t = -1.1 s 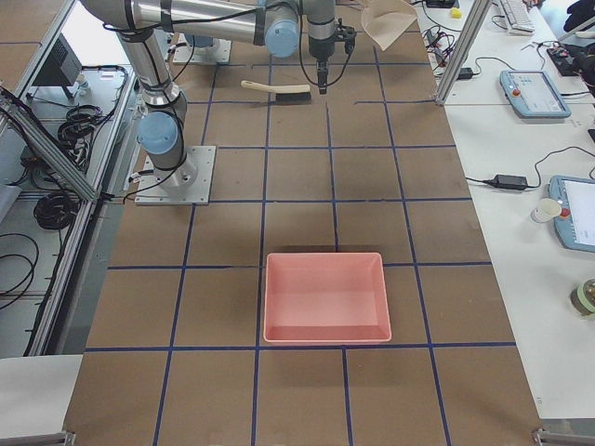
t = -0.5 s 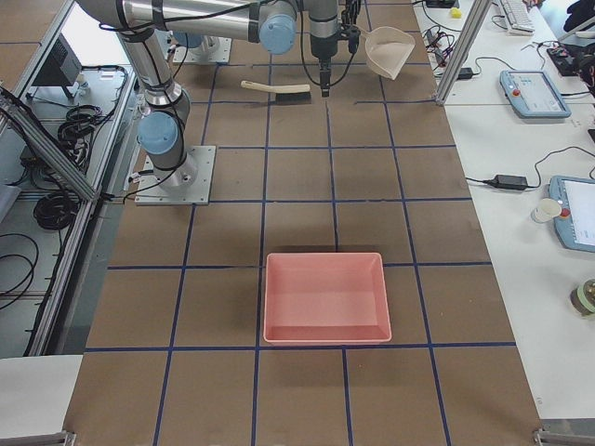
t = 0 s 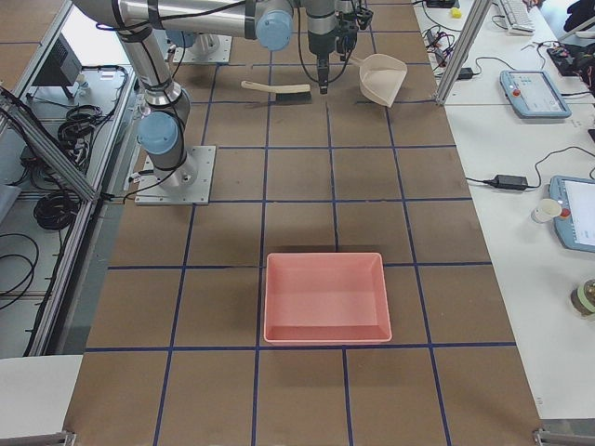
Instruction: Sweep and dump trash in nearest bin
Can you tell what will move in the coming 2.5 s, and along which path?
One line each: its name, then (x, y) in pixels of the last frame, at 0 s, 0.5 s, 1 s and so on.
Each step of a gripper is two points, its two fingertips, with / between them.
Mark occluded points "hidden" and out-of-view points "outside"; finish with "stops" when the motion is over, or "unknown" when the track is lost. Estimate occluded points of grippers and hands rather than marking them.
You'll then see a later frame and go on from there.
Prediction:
beige dustpan: (381, 76) (376, 88) (371, 94) stops
robot's left gripper: (345, 58)/(342, 62) (340, 72)/(338, 76) (334, 78)/(333, 82) (336, 69)/(333, 78) (335, 25)/(333, 36) outside

